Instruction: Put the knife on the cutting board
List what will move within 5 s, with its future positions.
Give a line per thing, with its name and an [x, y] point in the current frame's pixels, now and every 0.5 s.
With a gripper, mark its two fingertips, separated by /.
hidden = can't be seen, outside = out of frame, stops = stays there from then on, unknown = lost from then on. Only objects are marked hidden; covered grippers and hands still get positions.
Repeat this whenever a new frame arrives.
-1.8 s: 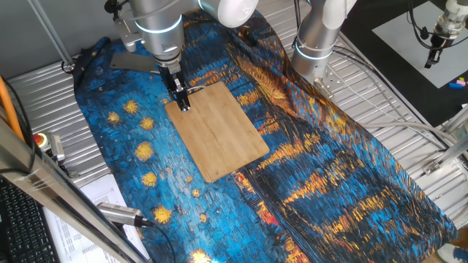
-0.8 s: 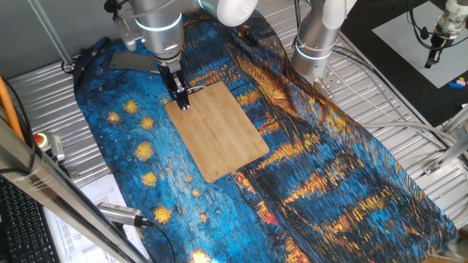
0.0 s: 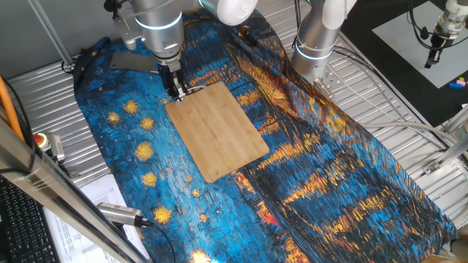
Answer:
gripper: [179, 104]/[176, 100] [177, 102]/[177, 102] [177, 102]/[177, 102] [177, 102]/[177, 102] [177, 100]/[177, 100] [175, 97]/[175, 97] [173, 95]/[173, 95] [168, 89]/[168, 89] [160, 84]/[160, 84] [157, 81]/[157, 81] [159, 78]/[159, 78]

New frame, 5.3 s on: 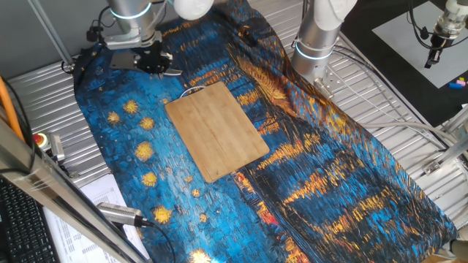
gripper: [160, 78]/[160, 78] [160, 78]/[160, 78] [159, 75]/[159, 75] [155, 68]/[155, 68] [151, 63]/[146, 66] [150, 62]/[146, 66] [151, 62]/[148, 66] [150, 62]/[147, 66] [147, 63]/[145, 67] [148, 63]/[146, 67] [151, 61]/[146, 68]

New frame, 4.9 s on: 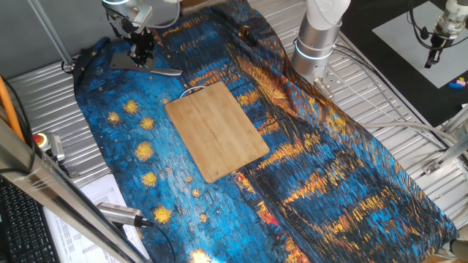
gripper: [151, 61]/[147, 68] [151, 61]/[146, 69] [152, 62]/[147, 70] [151, 63]/[148, 71] [151, 64]/[148, 72] [151, 65]/[148, 73] [151, 66]/[148, 74] [153, 67]/[149, 75] [156, 67]/[153, 74] stops

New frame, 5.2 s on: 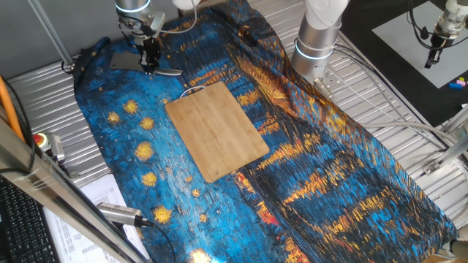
gripper: [157, 69]/[154, 77] [157, 70]/[154, 77] [158, 70]/[155, 78] [158, 70]/[155, 78] [158, 70]/[155, 78] [157, 72]/[155, 76] [157, 71]/[155, 76] [157, 70]/[154, 74] [155, 72]/[152, 77] [156, 77]/[153, 81] [156, 79]/[153, 83]

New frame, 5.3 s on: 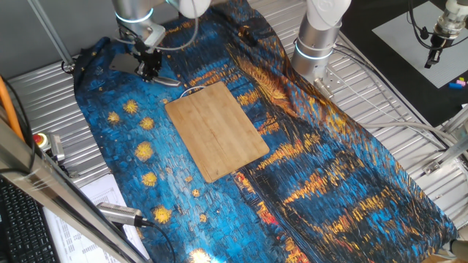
steel cleaver knife: [140, 70] [140, 69] [141, 71] [143, 75] [146, 79] [149, 83] [149, 84] [150, 88] [154, 96] [161, 106] [163, 107]
gripper: [156, 79]/[153, 83] [156, 79]/[152, 83] [156, 79]/[152, 83] [158, 84]/[154, 88] [161, 91]/[157, 96] [162, 94]/[158, 98] [162, 94]/[158, 98] [163, 99]/[159, 103] [168, 107]/[163, 111] [174, 116]/[168, 120] [175, 118]/[170, 122]

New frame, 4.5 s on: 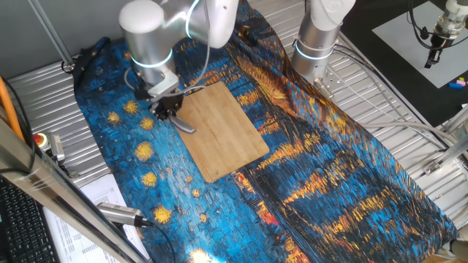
steel cleaver knife: [161, 106] [163, 107] [163, 107] [164, 111] [167, 115] [169, 118] [170, 121] [177, 124] [184, 126] [191, 129] [194, 129]
gripper: [174, 117]/[169, 121] [175, 118]/[170, 122] [175, 119]/[170, 122] [178, 125]/[173, 129] [184, 133]/[178, 137] [184, 133]/[178, 136] [184, 133]/[178, 137] [189, 137]/[183, 140] [198, 138]/[192, 141] [203, 142]/[197, 144] [205, 141]/[199, 144]

